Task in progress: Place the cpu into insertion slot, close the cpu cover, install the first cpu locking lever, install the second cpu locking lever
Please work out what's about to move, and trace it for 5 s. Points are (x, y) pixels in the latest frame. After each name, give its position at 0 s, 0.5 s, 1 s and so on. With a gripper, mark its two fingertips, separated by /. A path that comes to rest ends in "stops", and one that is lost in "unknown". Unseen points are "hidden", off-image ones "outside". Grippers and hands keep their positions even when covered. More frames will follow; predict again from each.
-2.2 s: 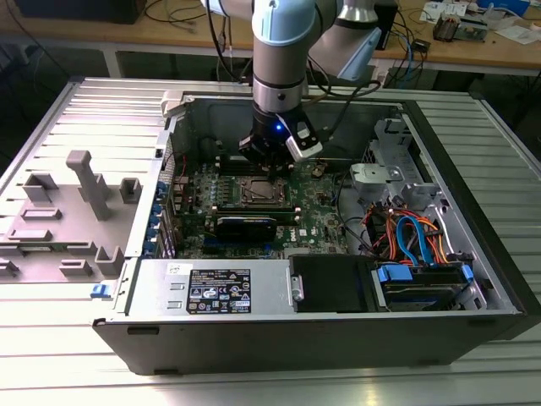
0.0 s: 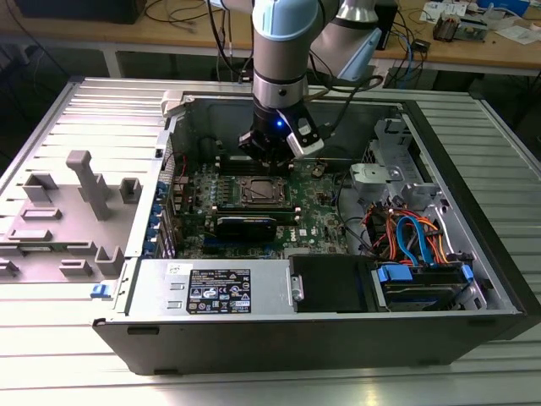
gripper: (271, 172)/(270, 172) (271, 172)/(270, 173) (271, 173)/(270, 173) (271, 180)/(271, 180) (271, 183)/(271, 183) (271, 181)/(271, 181) (272, 176)/(272, 176) (272, 176)/(272, 176) (272, 179)/(272, 179) (273, 184)/(272, 184) (273, 186)/(272, 186)

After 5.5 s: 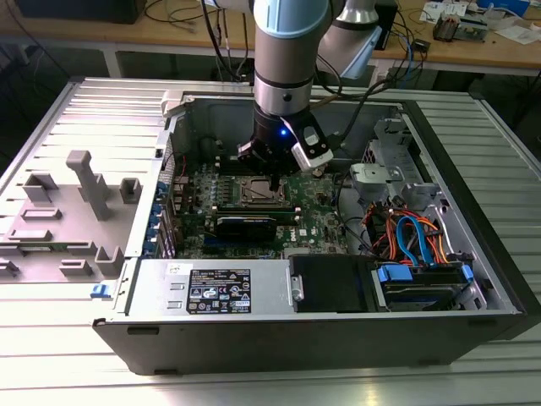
gripper: (272, 186)/(272, 186) (270, 185)/(269, 185) (268, 187)/(268, 187) (265, 190)/(265, 190) (259, 193)/(259, 193) (256, 198)/(256, 198) (255, 198)/(254, 198) (255, 197)/(255, 197) (255, 194)/(255, 194) stops

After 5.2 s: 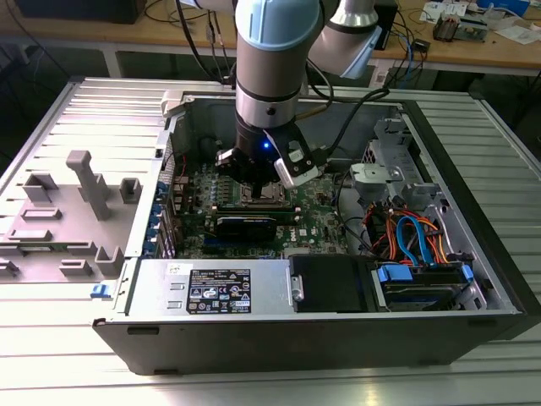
gripper: (255, 192)/(254, 192) (255, 192)/(254, 192) (255, 192)/(254, 192) (255, 192)/(254, 192) (253, 193)/(252, 193) (252, 193)/(252, 193) (251, 196)/(251, 196) (250, 194)/(249, 194) (248, 195)/(247, 195) (245, 197)/(244, 197) (241, 199)/(241, 199)

